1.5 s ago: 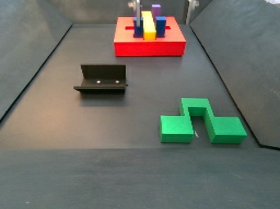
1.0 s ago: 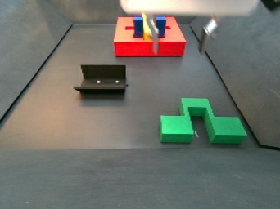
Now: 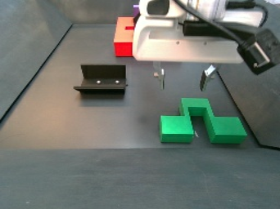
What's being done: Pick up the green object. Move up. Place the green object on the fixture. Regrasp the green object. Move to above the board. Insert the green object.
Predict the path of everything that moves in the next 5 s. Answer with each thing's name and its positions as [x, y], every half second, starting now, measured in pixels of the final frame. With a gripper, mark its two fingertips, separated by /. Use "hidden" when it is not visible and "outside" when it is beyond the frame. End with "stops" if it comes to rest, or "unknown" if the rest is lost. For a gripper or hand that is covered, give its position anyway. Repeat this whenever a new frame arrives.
green arch-shaped block: [202, 123] [202, 123] [202, 123] [202, 123] [202, 123] [202, 123] [203, 123] [204, 123] [205, 124] [205, 117] [203, 107]
gripper: [161, 86]/[199, 88] [169, 101]/[206, 102] [177, 105]/[214, 106] [178, 106]/[214, 107] [178, 107]/[215, 107] [178, 108]/[214, 108] [188, 107]/[204, 107] [188, 106]/[204, 106] [190, 107]/[206, 108] [186, 103]/[202, 103] [189, 90]/[206, 90]

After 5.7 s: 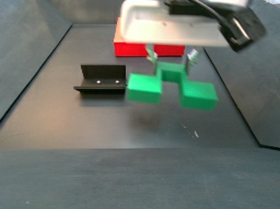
green arch-shaped block: [171, 87] [147, 62] [138, 48] [131, 38] [124, 35] [115, 39] [107, 46] [100, 53] [98, 59] [93, 64] [92, 70]
gripper: [159, 70]/[176, 72] [140, 50]/[156, 51] [130, 33]/[146, 33] [124, 24]/[139, 23] [117, 20]/[132, 18] [107, 22]/[123, 22] [101, 31]/[116, 31] [93, 36]/[108, 36] [94, 43]/[108, 43] [85, 45]/[100, 46] [87, 55]/[101, 55]

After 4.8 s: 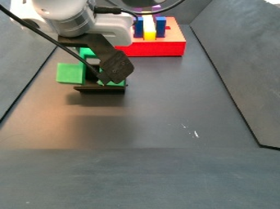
gripper: [85, 51]/[99, 52] [88, 56]/[101, 55] [88, 55]/[101, 55] [72, 45]/[105, 46] [61, 37]/[95, 40] [62, 35]/[96, 34] [60, 34]/[93, 33] [62, 32]/[96, 31] [74, 41]/[107, 40] [77, 48]/[109, 46] [80, 54]/[111, 53]

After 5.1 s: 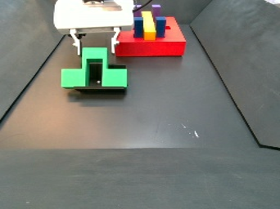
green arch-shaped block: [94, 72] [94, 72] [94, 72] [95, 71] [95, 71] [94, 69] [86, 39] [72, 0] hidden hidden hidden
gripper: [80, 55]/[111, 54] [82, 59]/[113, 57] [81, 60]/[113, 58] [88, 59]/[102, 59] [88, 59]/[102, 59] [87, 58]/[101, 57] [78, 25]/[94, 25] outside outside outside outside

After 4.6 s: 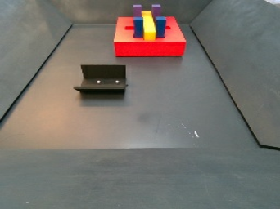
green arch-shaped block: hidden hidden hidden [146, 0] [146, 3] [147, 6] [149, 8] [149, 11] [148, 14] stops
gripper: outside outside outside outside outside outside outside outside/[153, 0] [142, 3]/[153, 3] stops

